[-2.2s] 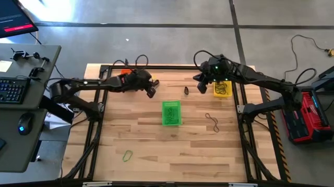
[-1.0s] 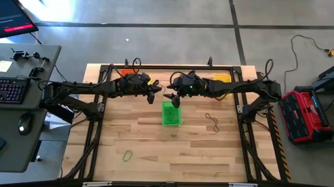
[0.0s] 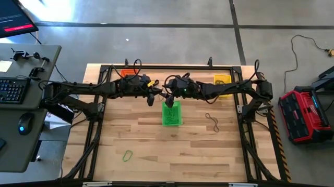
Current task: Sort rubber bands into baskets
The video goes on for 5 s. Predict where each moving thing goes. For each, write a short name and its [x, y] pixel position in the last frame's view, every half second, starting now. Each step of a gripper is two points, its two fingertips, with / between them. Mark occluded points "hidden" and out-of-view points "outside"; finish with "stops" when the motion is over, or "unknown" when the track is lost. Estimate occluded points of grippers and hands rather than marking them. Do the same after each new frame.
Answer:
long black rubber band: [162, 94] [165, 94] [165, 95] hidden hidden [217, 84] [221, 89] hidden [222, 90] stops
robot's right gripper: [159, 93]/[162, 87] [161, 90]/[161, 90] [162, 92]/[162, 91] [173, 89]/[173, 89] [193, 84]/[193, 84] [218, 71]/[218, 71] [221, 84]/[221, 84] [221, 86]/[221, 86] [220, 85]/[220, 85] [219, 86]/[220, 86] [220, 85]/[225, 85]

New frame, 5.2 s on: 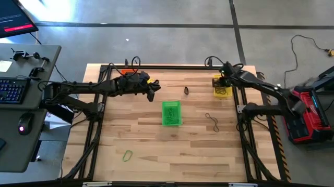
robot's left gripper: [160, 86]/[161, 87] [156, 86]/[156, 86] [153, 87]/[153, 87] [155, 81]/[156, 83] [153, 83]/[155, 87] [155, 84]/[155, 85] [155, 83]/[155, 83] [134, 86]/[134, 86] [130, 84]/[130, 85] [132, 84]/[132, 84] [132, 82]/[134, 83]
robot's right gripper: [221, 82]/[223, 82] [205, 83]/[205, 82] [197, 89]/[197, 89] stops

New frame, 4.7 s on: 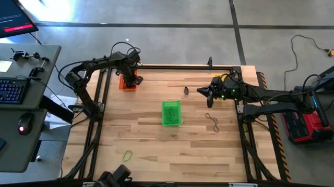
long black rubber band: [213, 122] [213, 122] [213, 122] [213, 122] [213, 122] [213, 122] [213, 122] [213, 122] [212, 123] [200, 121] [180, 113]
robot's left gripper: [132, 83]/[133, 83] [132, 83]/[134, 84] [129, 81]/[132, 83] [137, 80]/[138, 82] [141, 97]/[141, 97] [156, 105]/[156, 105] [158, 105]/[158, 105] [158, 105]/[158, 105] [158, 105]/[158, 105] [158, 105]/[158, 105] [159, 103]/[159, 104]
robot's right gripper: [197, 90]/[197, 90] [197, 90]/[197, 90] [197, 90]/[197, 90] [197, 89]/[197, 89] [208, 104]/[209, 103] [212, 110]/[215, 107] [210, 117]/[212, 114] [210, 120]/[212, 116] [209, 119]/[209, 119] [194, 116]/[194, 116] [180, 108]/[180, 108]

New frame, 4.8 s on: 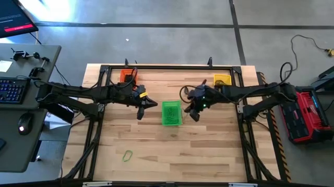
long black rubber band: [184, 116] [175, 109] [178, 109] [179, 109] [176, 109] [170, 112] [170, 114] hidden hidden hidden hidden
robot's left gripper: [158, 104]/[158, 104] [167, 100]/[168, 103] [175, 98]/[175, 102] [178, 98]/[178, 99] [178, 99]/[178, 99] [164, 109]/[164, 110] [169, 109]/[169, 113] [169, 110]/[169, 113] [168, 108]/[168, 112] [166, 111]/[166, 114] [166, 110]/[166, 110]
robot's right gripper: [185, 112]/[185, 112] [177, 105]/[177, 105] [177, 105]/[177, 105] [177, 105]/[177, 105] [177, 104]/[178, 101] [181, 105]/[182, 102] [192, 100]/[193, 96] [209, 88]/[210, 85] stops

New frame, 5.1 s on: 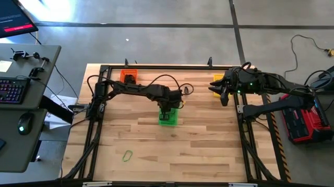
robot's right gripper: [209, 88]/[210, 85] [209, 88]/[210, 85] [209, 88]/[210, 85] [207, 91]/[208, 88] [193, 99]/[194, 95] [175, 106]/[175, 102] [170, 109]/[170, 106] [169, 109]/[169, 109] [169, 107]/[169, 107] [171, 102]/[171, 102] [171, 104]/[171, 104]

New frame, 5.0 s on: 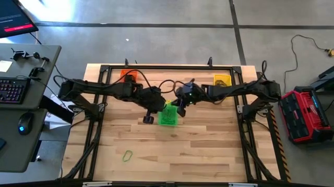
long black rubber band: [166, 112] [166, 110] [167, 110] [168, 109] [170, 108] [172, 105] [186, 92] [206, 86] [221, 88] stops
robot's left gripper: [162, 111]/[162, 111] [161, 107]/[161, 107] [162, 107]/[162, 107] [164, 104]/[164, 104] [169, 102]/[169, 102] [169, 101]/[169, 101] [174, 93]/[174, 96] [177, 94]/[177, 96] stops
robot's right gripper: [171, 104]/[171, 104] [174, 106]/[174, 106] [173, 109]/[175, 107] [173, 106]/[174, 101] [169, 102]/[169, 98] [172, 101]/[172, 101] [188, 86]/[188, 86] [216, 74]/[216, 74] [231, 74]/[231, 74] [228, 81]/[228, 81] [225, 85]/[225, 85]

